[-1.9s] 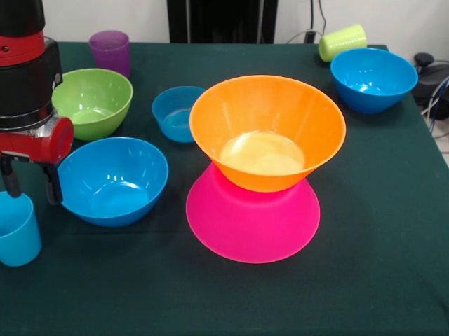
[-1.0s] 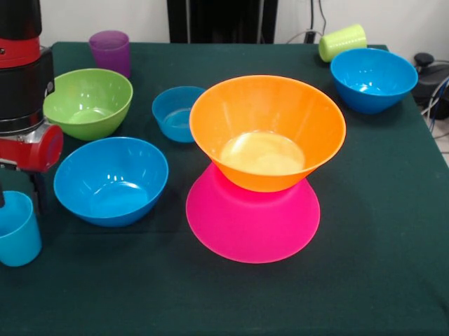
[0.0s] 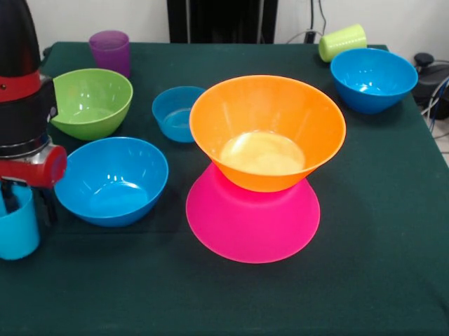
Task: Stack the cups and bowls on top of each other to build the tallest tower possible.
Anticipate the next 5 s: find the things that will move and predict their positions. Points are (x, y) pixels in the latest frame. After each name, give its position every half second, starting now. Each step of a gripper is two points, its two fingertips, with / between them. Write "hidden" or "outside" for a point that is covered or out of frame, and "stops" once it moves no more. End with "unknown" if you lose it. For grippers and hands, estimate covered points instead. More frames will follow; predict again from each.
light blue cup: (11, 221) (14, 212) (12, 213) (17, 201) (20, 159) (10, 84) (4, 6) hidden hidden (218, 3) (224, 12)
gripper: (47, 222)/(20, 217) (60, 225)/(33, 221) (31, 222)/(31, 222) (44, 214)/(44, 214) (63, 174)/(63, 174) (49, 96)/(49, 96) (31, 16)/(31, 16) outside outside outside (253, 23)/(253, 23)

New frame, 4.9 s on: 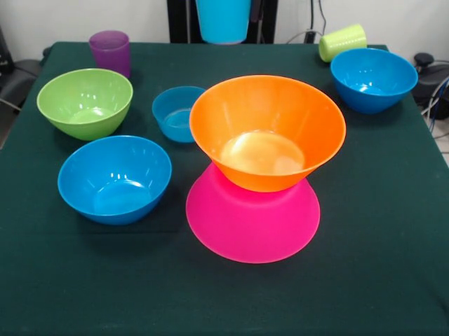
light blue cup: (223, 8) (229, 25) (241, 29) (252, 32) (252, 36) (254, 43) (261, 49) (273, 58) (280, 66) (282, 74) (281, 88)
gripper: (253, 19)/(253, 19) (256, 39)/(256, 39) (265, 45)/(265, 45) (278, 48)/(278, 48) (273, 52)/(273, 52) (276, 57)/(276, 57) (284, 66)/(284, 66) (298, 74)/(298, 74) (306, 81)/(306, 81) (306, 88)/(306, 88) (306, 102)/(306, 102)

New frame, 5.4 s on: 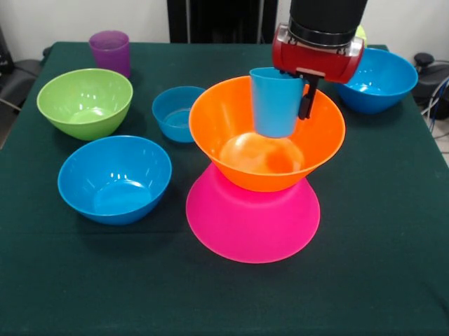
light blue cup: (276, 102) (269, 107) (266, 112) (265, 115) (265, 116) (265, 120) (266, 132) (262, 135) (260, 135) (266, 135) (271, 135)
gripper: (301, 117)/(301, 117) (293, 122)/(293, 122) (289, 127)/(289, 127) (289, 130)/(289, 130) (289, 130)/(289, 130) (289, 136)/(289, 136) (290, 146)/(290, 146) (287, 149)/(287, 149) (283, 149)/(283, 149) (291, 149)/(291, 149) (297, 147)/(297, 147)

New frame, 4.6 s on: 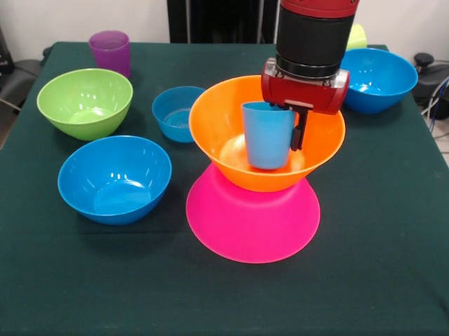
light blue cup: (268, 135) (272, 135) (276, 132) (277, 126) (276, 118) (271, 107) (263, 101) (256, 100) (251, 102) (251, 103) (258, 100)
gripper: (293, 148)/(293, 148) (298, 147)/(298, 147) (301, 145)/(301, 145) (302, 139)/(302, 139) (300, 131)/(300, 131) (294, 122)/(294, 122) (285, 115)/(285, 115) (278, 115)/(278, 115) (273, 117)/(273, 117) (273, 120)/(273, 120) (281, 118)/(281, 118)

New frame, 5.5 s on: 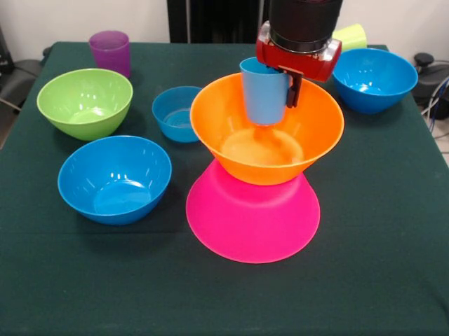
light blue cup: (265, 91) (270, 87) (268, 92) (247, 115) (239, 122) (241, 123) (242, 125) (244, 130) (248, 136) (255, 136) (255, 134)
large orange bowl: (267, 127) (268, 119) (273, 116) (271, 131) (268, 139) (271, 142) (271, 143) (267, 144) (263, 144) (265, 144) (260, 143)
large pink bowl: (253, 204) (253, 204) (253, 204) (246, 225) (243, 235) (242, 238) (242, 241) stops
gripper: (289, 105)/(289, 105) (293, 102)/(293, 102) (289, 108)/(289, 108) (265, 135)/(265, 135) (258, 145)/(258, 145) (261, 145)/(261, 145) (262, 145)/(262, 145) (270, 140)/(261, 137) (283, 136)/(259, 127) (290, 119)/(266, 110) (310, 77)/(285, 67)

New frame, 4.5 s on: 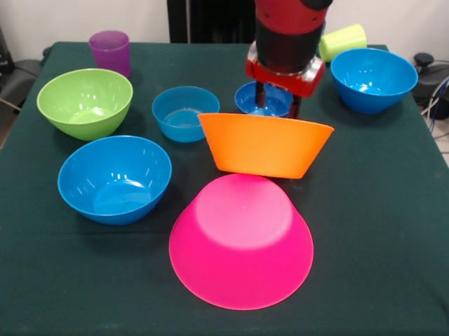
light blue cup: (255, 136) (255, 134) (265, 136) stops
gripper: (290, 119)/(266, 110) (310, 77)/(285, 67) (346, 46)/(325, 32) (309, 79)/(295, 68) (265, 102)/(251, 95) (288, 103)/(267, 101) (283, 91)/(259, 95) (266, 87)/(246, 95) (288, 93)/(272, 102) (310, 93)/(299, 104) (329, 101)/(317, 109)

